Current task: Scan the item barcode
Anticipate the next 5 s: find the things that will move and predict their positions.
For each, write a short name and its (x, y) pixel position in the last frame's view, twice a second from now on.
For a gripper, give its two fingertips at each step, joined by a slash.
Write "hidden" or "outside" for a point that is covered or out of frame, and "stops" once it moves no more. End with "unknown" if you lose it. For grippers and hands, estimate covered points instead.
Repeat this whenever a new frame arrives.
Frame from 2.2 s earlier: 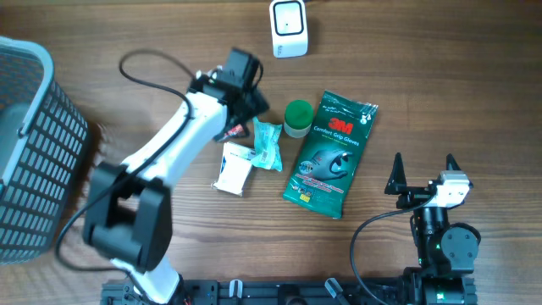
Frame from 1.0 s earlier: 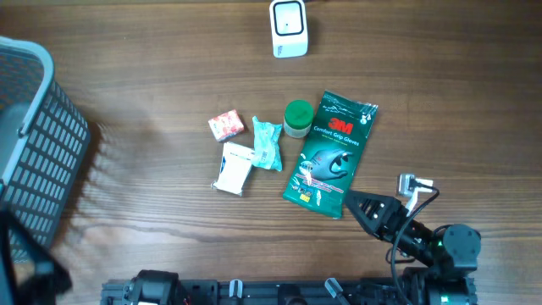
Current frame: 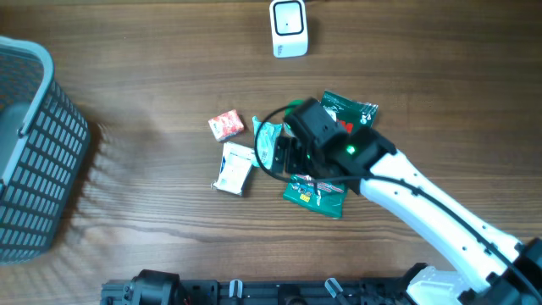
light teal soft packet: (267, 145) (267, 145) (267, 147) (260, 151) (260, 152) (266, 151) (267, 152) (270, 153) (295, 150) (313, 65) (304, 21)
small jar with green lid: (298, 119) hidden (302, 116) (302, 116) (302, 116) hidden hidden (314, 94) stops
white pouch with blue print: (234, 169) (234, 169) (233, 167) (227, 166) (226, 168) (226, 170) (225, 171) stops
robot's left gripper: outside (21, 213)/(94, 202) (107, 179)/(162, 173) (124, 210)/(173, 206) stops
robot's right gripper: (276, 156)/(319, 163) (247, 117)/(290, 110) (251, 134)/(280, 128) (255, 135)/(257, 135) (259, 130)/(269, 134) (247, 140)/(284, 134) (259, 138)/(286, 138) (262, 154)/(263, 154) (292, 140)/(293, 140) (318, 70)/(320, 70) (297, 2)/(299, 1)

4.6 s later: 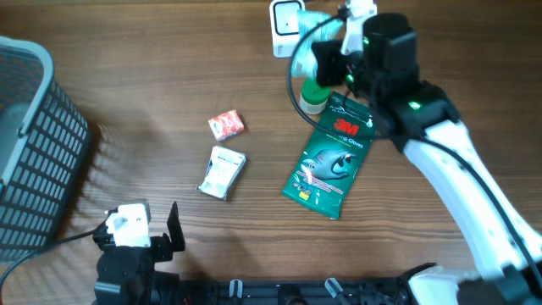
light teal soft packet: (315, 44) (301, 15) (312, 6) (407, 60) (523, 136) stops
small jar with green lid: (314, 94) (314, 94) (314, 94) (314, 94) (314, 94) (313, 95) (310, 99) (313, 106) hidden (306, 123) (306, 124)
robot's right gripper: (316, 43)/(318, 43) (297, 15)/(299, 14) (287, 13)/(288, 12) outside (504, 74)/(535, 104) (310, 84)/(349, 76) (291, 94)/(327, 89) (299, 99)/(322, 108) (273, 104)/(314, 114) (294, 113)/(326, 87) (294, 134)/(318, 107)

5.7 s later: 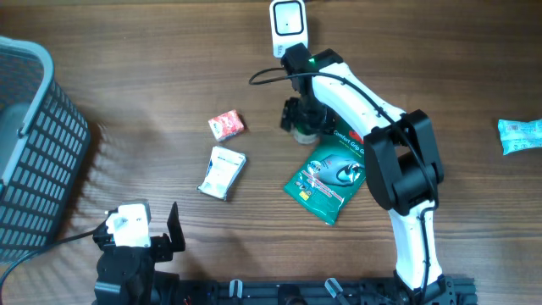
small jar with green lid: (306, 126) (306, 126) (306, 126) (296, 128) hidden hidden (299, 8) hidden hidden (507, 138) (507, 138)
robot's right gripper: (290, 130)/(321, 136) (288, 109)/(320, 134) (287, 122)/(314, 144) (280, 132)/(305, 140) (253, 157)/(281, 151) (268, 22)/(293, 17) (287, 16)/(310, 10) (457, 90)/(477, 107) (534, 93)/outside (344, 74)/(388, 93) (332, 153)/(372, 170)

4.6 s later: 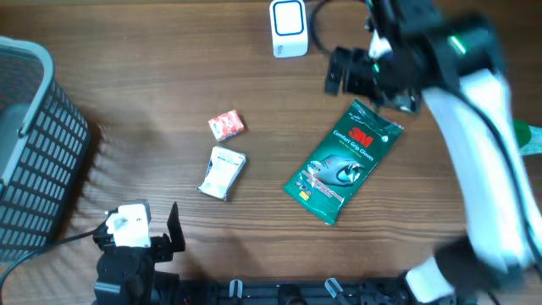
green 3M gloves package: (343, 162) (343, 162) (346, 174) (303, 172) (303, 146) (302, 149) (305, 152) (283, 131) (257, 123) (231, 136) (227, 138)
robot's right gripper: (329, 82)/(379, 94) (334, 162)/(369, 184) (356, 176)/(357, 177) (301, 174)/(301, 175) (313, 136)/(342, 160) (290, 118)/(323, 139) (283, 122)/(315, 140) (291, 136)/(292, 137) (238, 110)/(238, 110) (212, 121)/(212, 122) (214, 131)/(214, 132)

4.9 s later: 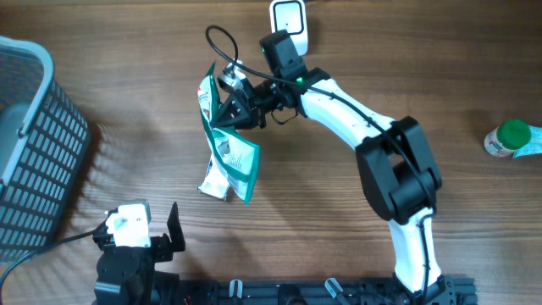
green 3M gloves package: (227, 136) (229, 147) (248, 136) (266, 125) (285, 102) (291, 39) (302, 18) (314, 28) (320, 38) (331, 63) (459, 89)
robot's right gripper: (212, 128)/(213, 128) (217, 139)/(217, 140) (219, 127)/(219, 128) (258, 150)/(259, 151) (290, 73)/(291, 73) (307, 18)/(307, 19) (331, 15)/(331, 16) (320, 18)/(319, 19) (336, 30)/(335, 31) (345, 60)/(345, 61) (523, 61)/(523, 63)

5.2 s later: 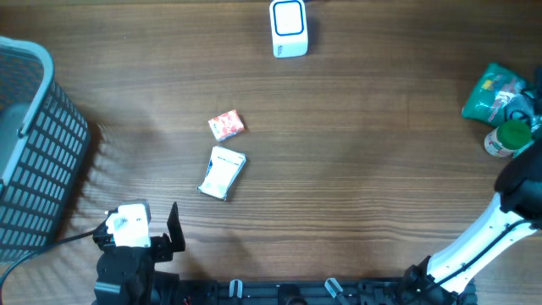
green 3M gloves package: (511, 99) (520, 86) stops
small red and white packet: (226, 125) (226, 125) (226, 125) (226, 125) (226, 125) (225, 126) (241, 121) (278, 121) (298, 143) (289, 92) (276, 12)
robot's right gripper: outside (430, 2)/(450, 35) (232, 111)/(261, 102) (220, 118)/(247, 110) (222, 122)/(244, 116) (225, 124)/(240, 120) (230, 127)/(232, 127) (302, 129)/(303, 131) (309, 147)/(310, 148) (301, 91)/(302, 92) (285, 11)/(287, 10)

